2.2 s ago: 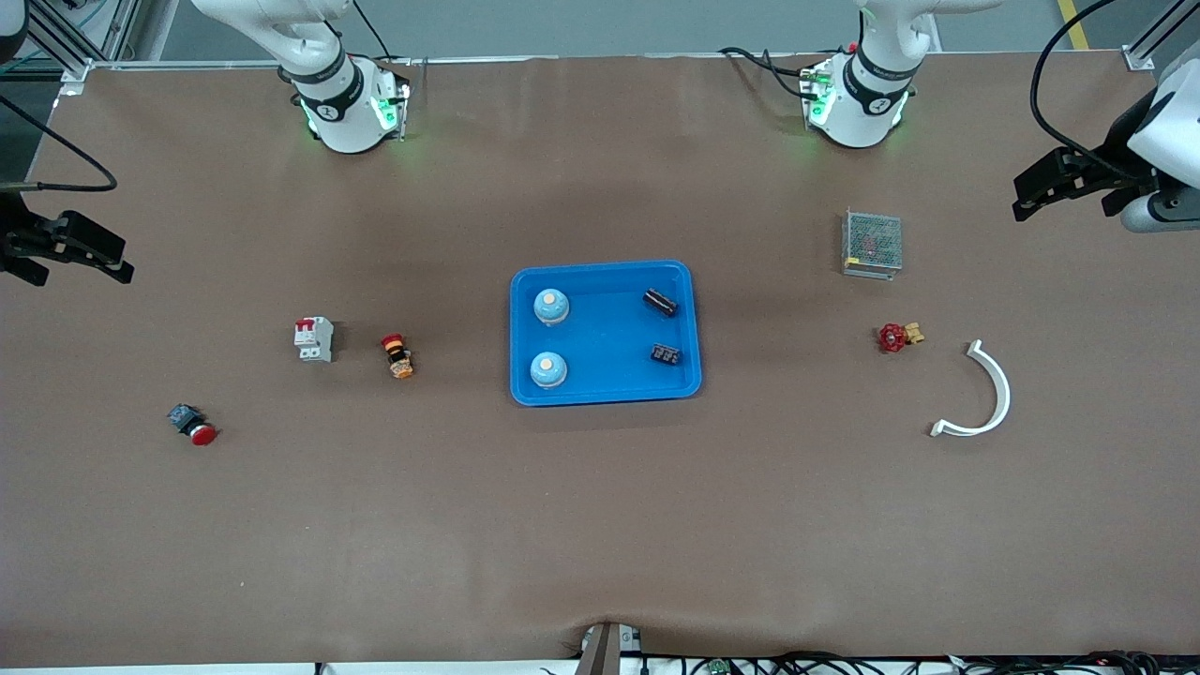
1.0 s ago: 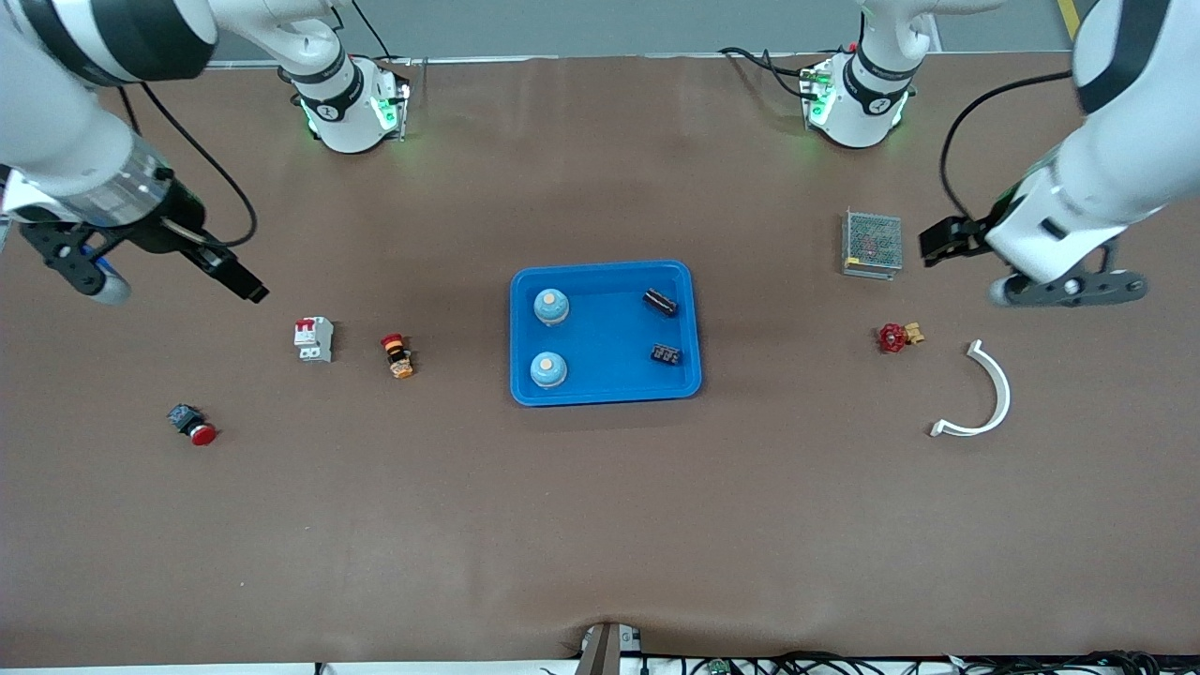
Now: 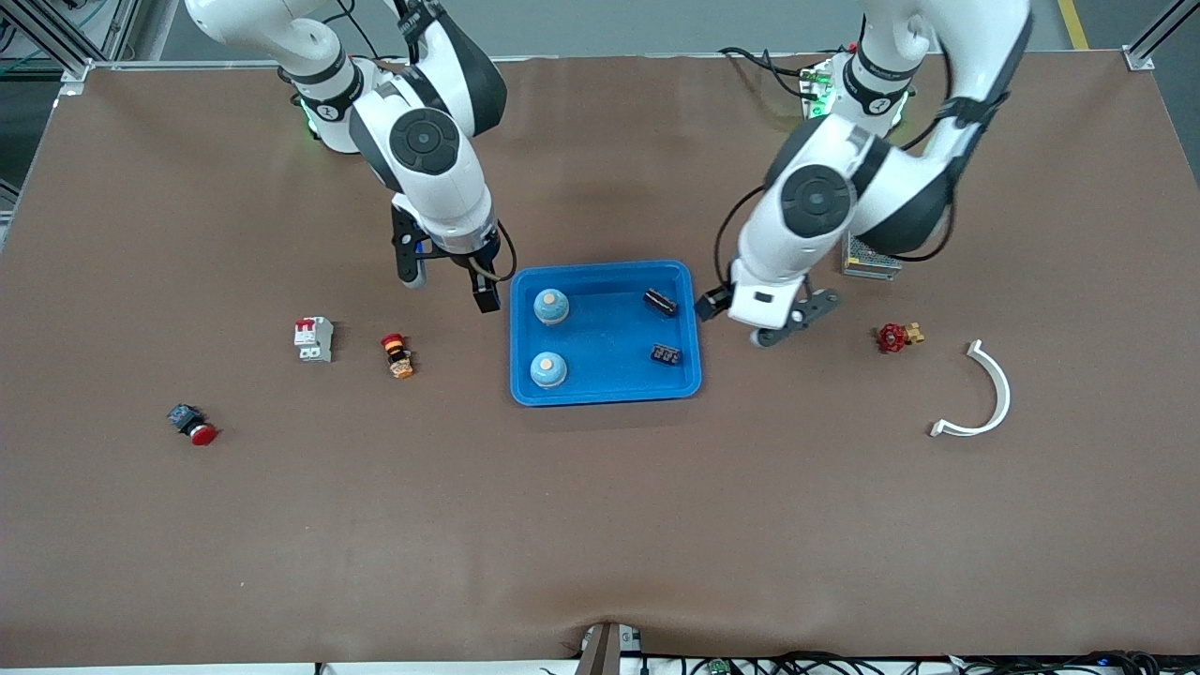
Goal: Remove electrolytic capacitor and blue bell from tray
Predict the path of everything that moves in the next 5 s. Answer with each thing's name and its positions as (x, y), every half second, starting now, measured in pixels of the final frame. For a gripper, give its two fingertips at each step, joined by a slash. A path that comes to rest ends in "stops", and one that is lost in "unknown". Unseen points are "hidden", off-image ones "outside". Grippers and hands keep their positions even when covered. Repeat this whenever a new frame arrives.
light blue bell: (551, 306) (551, 306) (551, 306) (551, 306) (551, 306) (553, 309) (555, 312) (535, 316) (492, 322) (429, 336) (374, 357)
robot's left gripper: (710, 313)/(757, 285) (664, 312)/(698, 278) (654, 319)/(677, 285) (648, 319)/(664, 290) (648, 315)/(662, 290) (650, 312)/(657, 299) (655, 321)/(662, 307) (708, 328)/(717, 315) (787, 330)/(798, 317) (845, 314)/(858, 304) (844, 314)/(857, 304)
robot's right gripper: (485, 252)/(493, 302) (510, 241)/(515, 287) (523, 263)/(527, 306) (542, 282)/(547, 325) (550, 287)/(556, 327) (552, 298)/(560, 326) (557, 294)/(565, 325) (533, 295)/(554, 323) (479, 306)/(512, 324) (414, 325)/(450, 335) (352, 350)/(388, 356)

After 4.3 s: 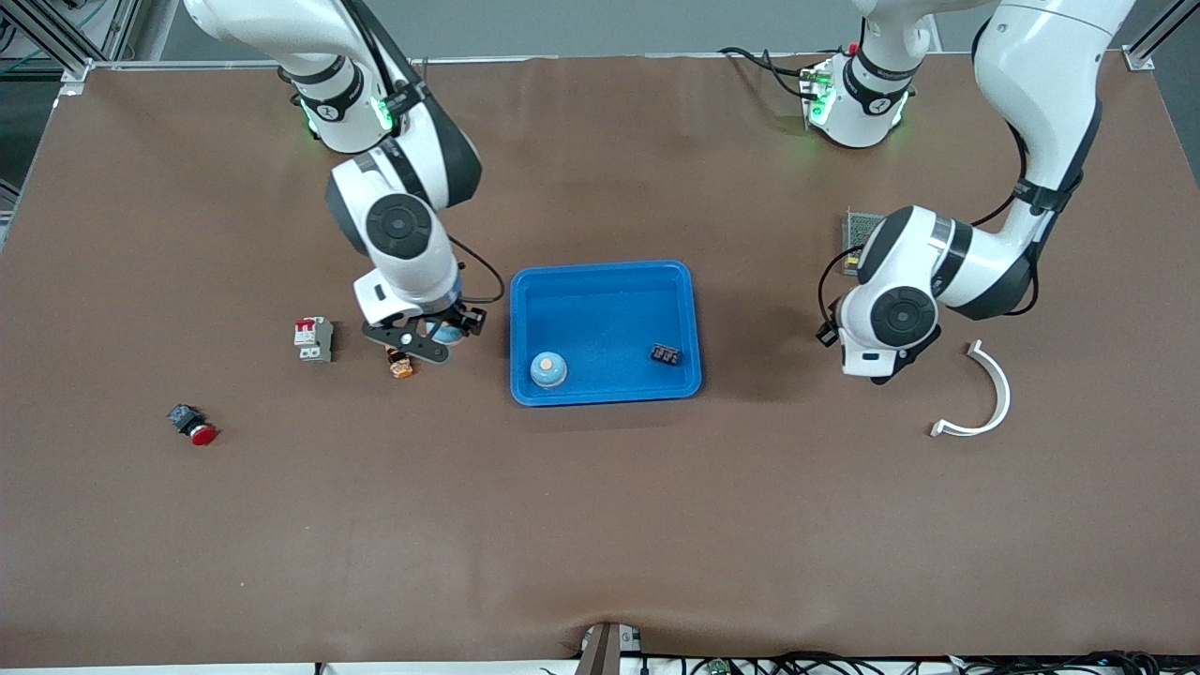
light blue bell: (446, 330) (391, 351) (336, 371) (338, 377) (339, 383) (339, 388) (339, 392) (340, 396) stops
robot's left gripper: (834, 319)/(847, 307) (848, 315)/(861, 306) (846, 314)/(859, 305) (843, 325)/(877, 301) (822, 337)/(864, 304) (740, 330)/(772, 287) (680, 349)/(697, 302) (665, 365)/(673, 318) (657, 365)/(662, 325) (659, 361)/(663, 334) (658, 362)/(660, 345)
robot's right gripper: (432, 317)/(468, 330) (373, 340)/(409, 348) (320, 365)/(356, 371) (313, 375)/(348, 380) (322, 376)/(356, 381) (324, 379)/(357, 385) (323, 385)/(356, 391) (323, 391)/(356, 397) (325, 395)/(358, 402) (326, 396)/(359, 403) (306, 379)/(356, 389)

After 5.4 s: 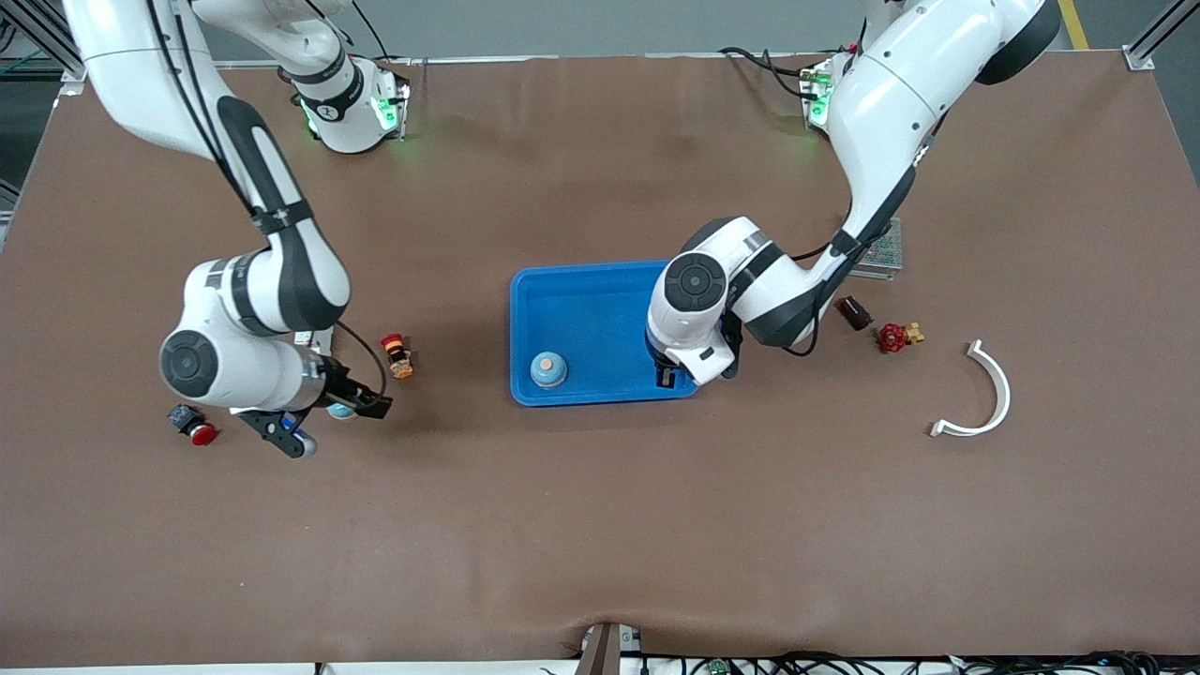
robot's left gripper: (662, 369)/(664, 352) (691, 367)/(694, 348) (747, 364)/(751, 346) (805, 373)/(812, 357) (836, 381)/(845, 366) (882, 388)/(893, 375) (889, 389)/(901, 377) (885, 396)/(913, 371) (886, 410)/(922, 377) (884, 409)/(926, 376) (900, 403)/(954, 376)
robot's right gripper: (350, 374)/(389, 403) (436, 369)/(459, 413) (464, 355)/(474, 404) (508, 335)/(511, 384) (531, 330)/(531, 378) (533, 337)/(533, 383) (541, 340)/(541, 386) (549, 338)/(550, 384) (550, 339)/(551, 385) (554, 355)/(556, 386) (560, 355)/(563, 384)

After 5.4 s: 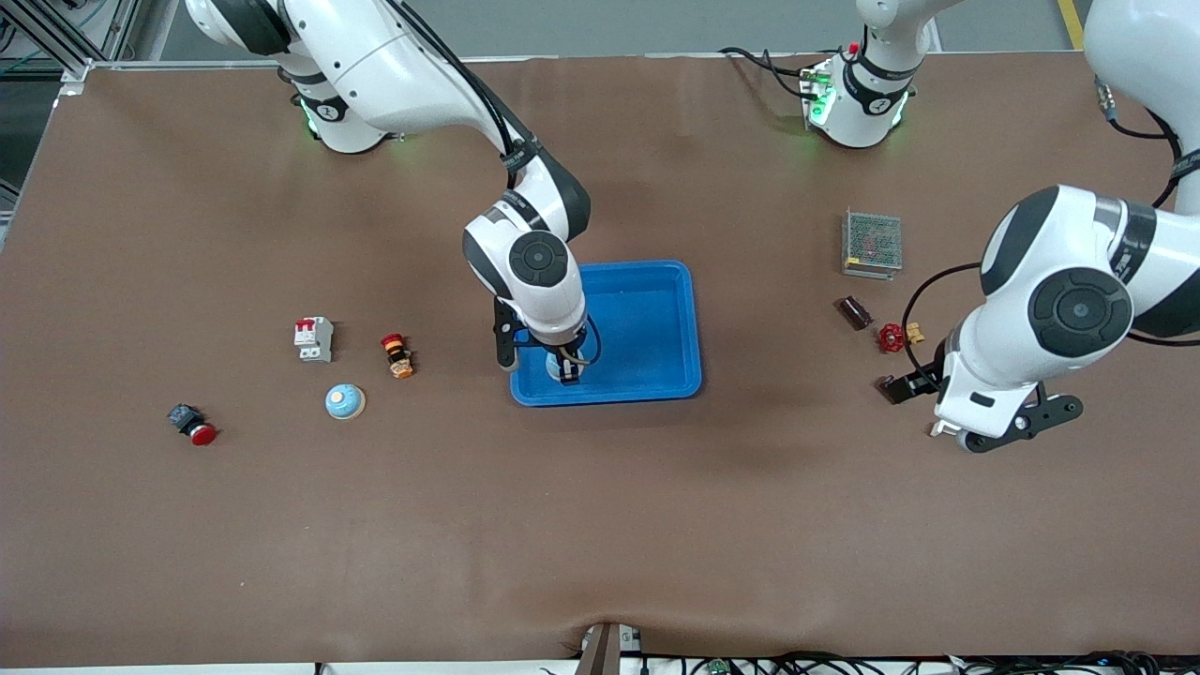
light blue bell: (561, 366) (542, 368) (463, 383) (400, 391) (341, 388) (282, 384) (250, 391) (249, 400) (257, 403) stops
robot's left gripper: (907, 391)/(968, 366) (904, 350)/(970, 329) (959, 305)/(1034, 293) (999, 262)/(1080, 252) (1033, 231)/(1112, 226) (1025, 229)/(1105, 225) (1024, 240)/(1104, 235) (1018, 244)/(1097, 239) (1012, 248)/(1089, 244) stops
robot's right gripper: (570, 345)/(573, 376) (541, 346)/(558, 373) (459, 362)/(486, 385) (391, 375)/(422, 390) (330, 365)/(362, 375) (270, 375)/(303, 380) (233, 383)/(266, 385) (230, 393)/(263, 395) (240, 397)/(272, 398) (243, 397)/(274, 398) (233, 395)/(274, 398)

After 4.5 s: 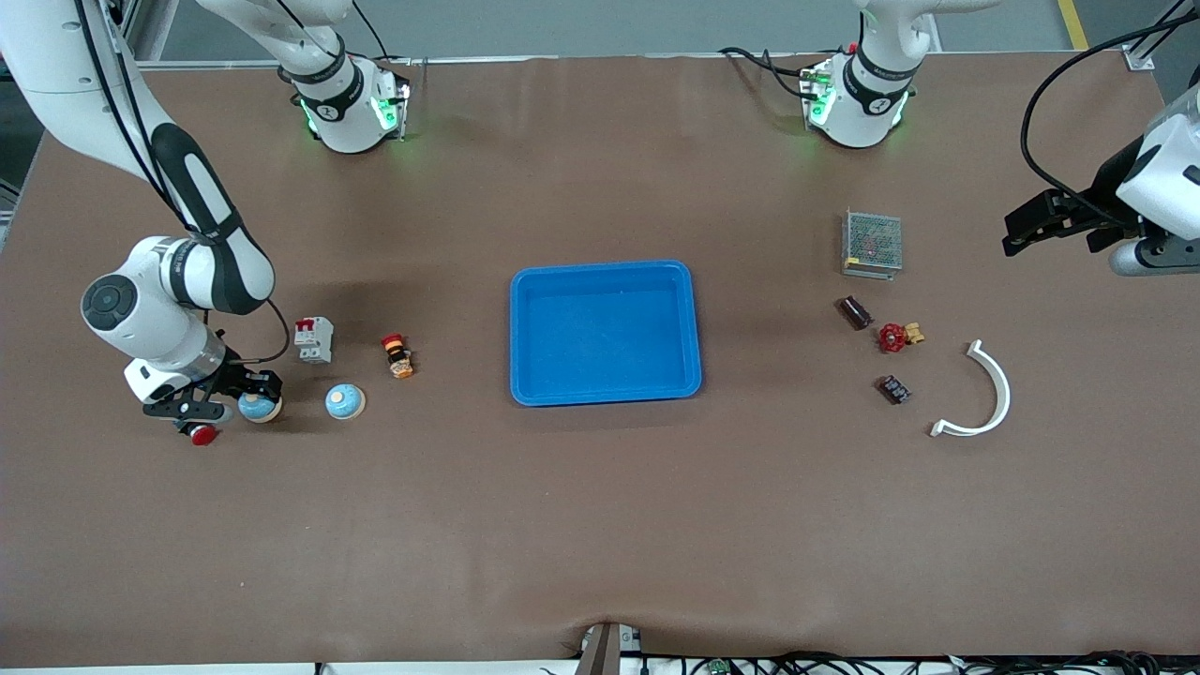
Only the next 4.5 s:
robot's right gripper: (243, 397)/(274, 398) (234, 395)/(274, 398) (231, 391)/(278, 394) (229, 394)/(277, 396) (189, 378)/(245, 379) (148, 346)/(213, 346) (85, 280)/(161, 280) (27, 249)/(114, 250) (34, 249)/(120, 253) (82, 244)/(163, 246)

